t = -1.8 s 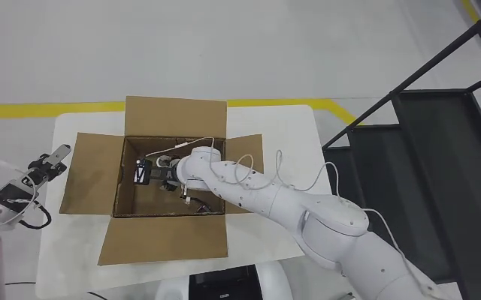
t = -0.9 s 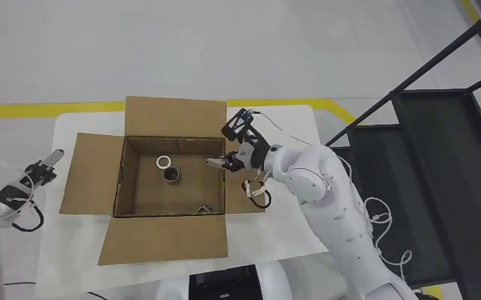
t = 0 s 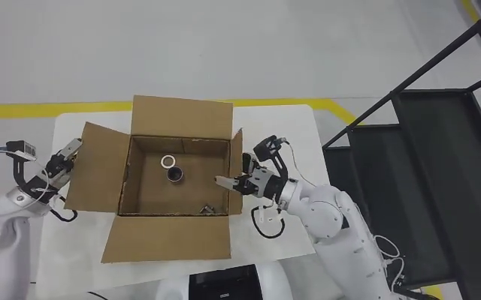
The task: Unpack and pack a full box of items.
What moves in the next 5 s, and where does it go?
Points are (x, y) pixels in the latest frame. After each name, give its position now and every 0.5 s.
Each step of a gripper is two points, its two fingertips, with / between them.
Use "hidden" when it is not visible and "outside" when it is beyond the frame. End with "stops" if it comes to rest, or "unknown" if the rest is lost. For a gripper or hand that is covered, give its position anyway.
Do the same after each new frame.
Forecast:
robot's left gripper: (92, 157)/(78, 141) (133, 157)/(119, 147) (149, 173)/(151, 163) (121, 149)/(108, 137) (101, 149)/(88, 138) (101, 152)/(91, 142) (96, 151)/(87, 141) (121, 170)/(115, 166) (130, 186)/(134, 182) (126, 183)/(128, 179) (124, 183)/(127, 179)
robot's right gripper: (215, 183)/(242, 160) (177, 197)/(203, 171) (173, 205)/(201, 178) (205, 228)/(223, 195) (210, 263)/(228, 232) (209, 271)/(229, 242) (193, 249)/(210, 224) (187, 206)/(213, 188) (197, 171)/(225, 156) (210, 131)/(243, 127) (209, 110)/(235, 114)

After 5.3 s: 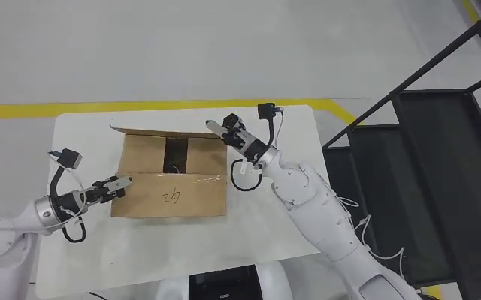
robot's left gripper: (126, 184)/(129, 180) (128, 181)/(135, 179) (126, 158)/(130, 155) (126, 154)/(121, 147) (129, 152)/(133, 143) stops
robot's right gripper: (207, 124)/(226, 120) (184, 170)/(206, 159) (183, 176)/(206, 168) (187, 175)/(209, 170) (183, 172)/(207, 163) (188, 167)/(212, 154) (222, 203)/(247, 179) (258, 228)/(279, 195) (258, 226)/(279, 193) (270, 212)/(296, 200) (269, 201)/(298, 197)

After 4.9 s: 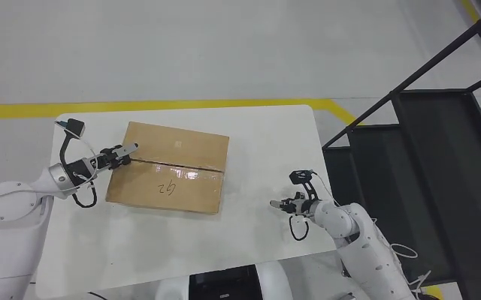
brown cardboard box: (168, 168) (168, 168) (168, 168) (168, 168) (168, 168) (168, 168) (168, 168) (168, 168) (168, 168) (179, 170) (190, 172)
clear tape strip: hidden hidden hidden hidden hidden hidden (265, 176) (252, 164) (247, 155) (251, 151) (256, 147)
robot's left gripper: (129, 153)/(136, 146) (128, 153)/(136, 146) (129, 153)/(136, 146) (128, 153)/(136, 146) (128, 153)/(136, 146) (129, 153)/(136, 146) (128, 152)/(135, 144) (94, 138)/(103, 127) (91, 145)/(112, 133) (136, 152)/(156, 145) (131, 143)/(148, 135)
robot's right gripper: (268, 203)/(297, 198) (271, 199)/(302, 194) (276, 195)/(301, 193) (279, 196)/(300, 194) (289, 194)/(289, 194) (285, 188)/(285, 188) (279, 176)/(279, 176) (269, 162)/(269, 162) (266, 151)/(266, 151) (270, 144)/(270, 144) (278, 143)/(277, 143)

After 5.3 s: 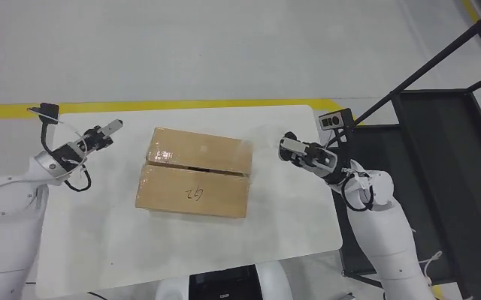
clear tape strip: (259, 145) (269, 148) (278, 151) (286, 153) (290, 152) (289, 154) (272, 158) (237, 154) (207, 156) (187, 161) (180, 167)
robot's left gripper: (111, 131)/(121, 123) (147, 142)/(154, 133) (142, 138)/(149, 129) (162, 154)/(168, 150) (157, 155)/(164, 149) (155, 164)/(166, 160) (158, 164)/(170, 160) (158, 164)/(169, 159) (156, 164)/(165, 159) stops
robot's right gripper: (280, 142)/(280, 142) (300, 151)/(299, 151) (308, 151)/(308, 151) (307, 153)/(307, 153) (310, 151)/(310, 151) (321, 148)/(321, 148) (295, 154)/(294, 154) (246, 148)/(246, 148) (211, 153)/(211, 153) (188, 161)/(188, 161) (177, 165)/(177, 165)

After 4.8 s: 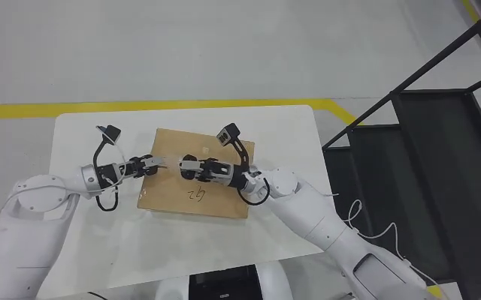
clear tape strip: (180, 166) (180, 169) (179, 172) (179, 172) (183, 170) (190, 166) (197, 161) (198, 159) (195, 158) stops
robot's left gripper: (154, 165)/(163, 158) (152, 165)/(161, 159) (150, 163)/(158, 157) (144, 160)/(151, 153) (146, 153)/(153, 151) (172, 166)/(179, 174) (201, 181)/(211, 194) (173, 162)/(193, 175) (147, 146)/(165, 151) (120, 140)/(139, 137) (133, 145)/(147, 136)
robot's right gripper: (180, 165)/(180, 165) (176, 167)/(176, 167) (172, 171)/(172, 174) (182, 168)/(180, 170) (203, 194)/(207, 173) (211, 201)/(221, 175) (251, 189)/(262, 171) (258, 193)/(268, 174) (258, 196)/(266, 176) (243, 205)/(253, 180) (246, 201)/(256, 177)

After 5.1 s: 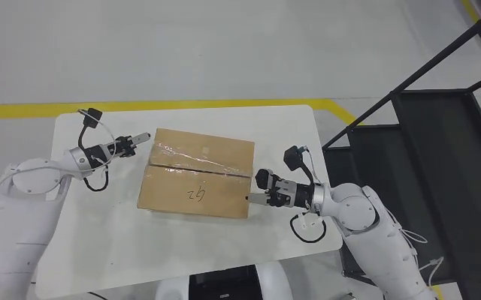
brown cardboard box: (198, 174) (198, 174) (198, 174) (198, 174) (198, 174) (198, 174) (198, 174) (198, 174) (204, 175) (219, 176) (225, 177)
clear tape strip: (192, 157) (192, 157) (195, 157) (201, 157) (207, 163) (211, 170) (214, 180) (215, 182) (221, 182) (236, 182) (242, 182)
robot's left gripper: (136, 145)/(149, 136) (150, 139)/(153, 138) (153, 138)/(153, 137) (180, 133)/(180, 133) (199, 135)/(198, 135) (196, 136)/(196, 136) (192, 172)/(195, 169) (174, 168)/(178, 166) (138, 162)/(157, 158) (177, 181)/(193, 180) (153, 157)/(167, 153)
robot's right gripper: (247, 201)/(257, 177) (248, 201)/(257, 177) (244, 205)/(254, 180) (231, 212)/(244, 188) (226, 213)/(242, 190) (229, 207)/(245, 186) (236, 209)/(246, 186) (232, 244)/(238, 220) (247, 216)/(254, 194) (258, 227)/(265, 207) (255, 250)/(265, 232)

